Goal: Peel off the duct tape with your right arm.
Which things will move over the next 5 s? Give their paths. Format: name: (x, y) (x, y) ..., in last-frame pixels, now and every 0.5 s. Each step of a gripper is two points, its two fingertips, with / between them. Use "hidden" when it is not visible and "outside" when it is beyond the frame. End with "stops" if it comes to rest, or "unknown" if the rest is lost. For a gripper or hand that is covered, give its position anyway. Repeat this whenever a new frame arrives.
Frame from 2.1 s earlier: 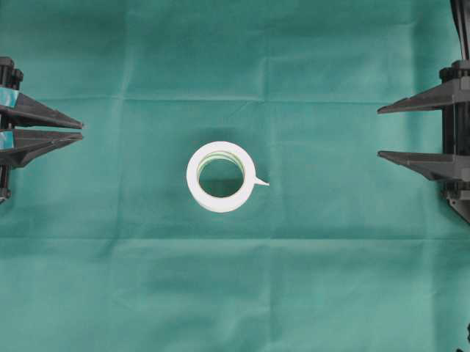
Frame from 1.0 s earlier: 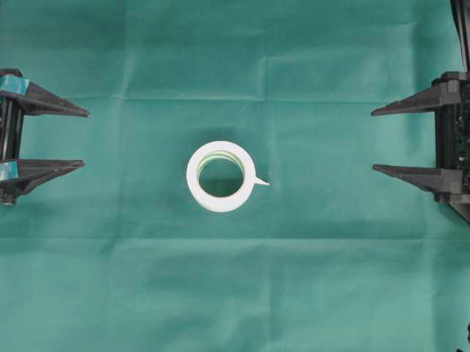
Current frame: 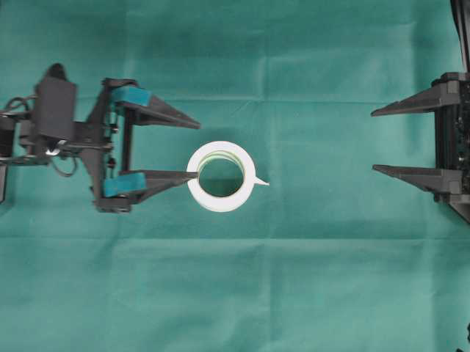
white duct tape roll: (221, 177) (221, 177) (221, 177) (221, 177) (221, 177) (221, 177) (221, 177) (221, 177) (214, 173) (219, 173) (228, 154)
robot's left gripper: (199, 124)/(195, 186) (219, 133)/(215, 193) (212, 155)/(206, 213) (216, 165)/(211, 220) (218, 174)/(213, 225) (224, 180)/(220, 229) (229, 184)/(225, 230) (228, 184)/(225, 229) (222, 202)/(221, 212) (231, 204)/(229, 215) (237, 189)/(234, 201)

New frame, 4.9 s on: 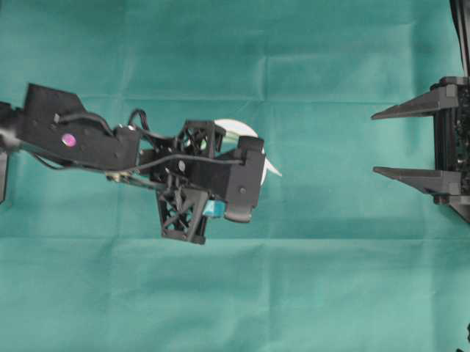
white duct tape roll: (228, 158) (228, 140) (228, 133) (228, 133) (228, 134) (228, 134) (228, 134) (228, 133) (227, 139) (226, 168) (226, 201)
robot's left gripper: (237, 194)/(235, 206) (236, 171)/(233, 184) (236, 170)/(233, 183) (236, 170)/(233, 183) (237, 170)/(234, 183) (237, 171)/(234, 184) (237, 172)/(234, 185) (237, 172)/(234, 185) (234, 184)/(230, 196) (224, 209)/(220, 221) (220, 244)/(214, 256)
robot's right gripper: (378, 176)/(373, 115) (378, 176)/(372, 116) (347, 180)/(342, 122) (309, 181)/(305, 123) (278, 177)/(275, 120) (272, 168)/(271, 125) (271, 143)/(271, 141) (271, 142)/(271, 142) (271, 142)/(271, 141) (272, 140)/(272, 140) (273, 132)/(273, 132)

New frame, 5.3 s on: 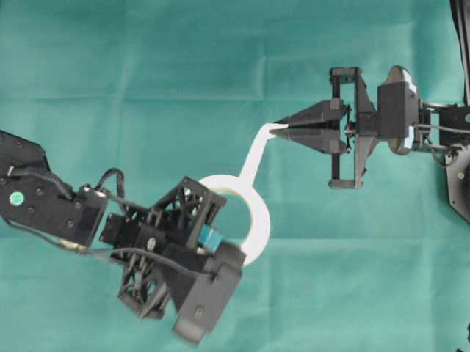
white duct tape roll: (225, 220) (242, 268) (259, 279) (255, 277) (250, 272) (230, 287) (210, 302) (214, 285) (219, 222) (220, 134) (201, 97)
robot's left gripper: (219, 264)/(212, 276) (222, 305)/(212, 315) (236, 317)/(226, 327) (231, 326)/(221, 336) (216, 323)/(207, 334) (214, 323)/(205, 336) (181, 343)/outside (190, 320)/(183, 333) (192, 282)/(186, 295) (210, 167)/(207, 182) (200, 130)/(198, 144)
robot's right gripper: (273, 128)/(273, 128) (272, 115)/(272, 115) (267, 112)/(267, 112) (266, 110)/(266, 110) (265, 111)/(265, 111) (264, 114)/(265, 114) (272, 102)/(272, 102) (272, 102)/(272, 102) (272, 101)/(272, 101) (277, 101)/(277, 101) (279, 100)/(279, 100)

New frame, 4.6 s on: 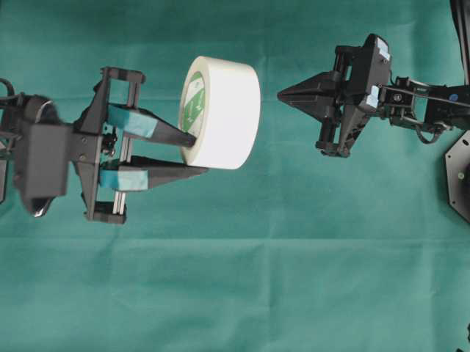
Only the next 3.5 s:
white duct tape roll: (220, 113) (196, 92) (198, 91) (210, 99) (223, 113) (229, 125) (225, 137) (221, 149)
robot's left gripper: (210, 155)/(207, 170) (195, 126)/(193, 139) (191, 122)/(189, 134) (214, 130)/(212, 141) (224, 140)/(221, 150) (233, 154)/(230, 164) (239, 164)/(236, 173) (225, 173)/(222, 182)

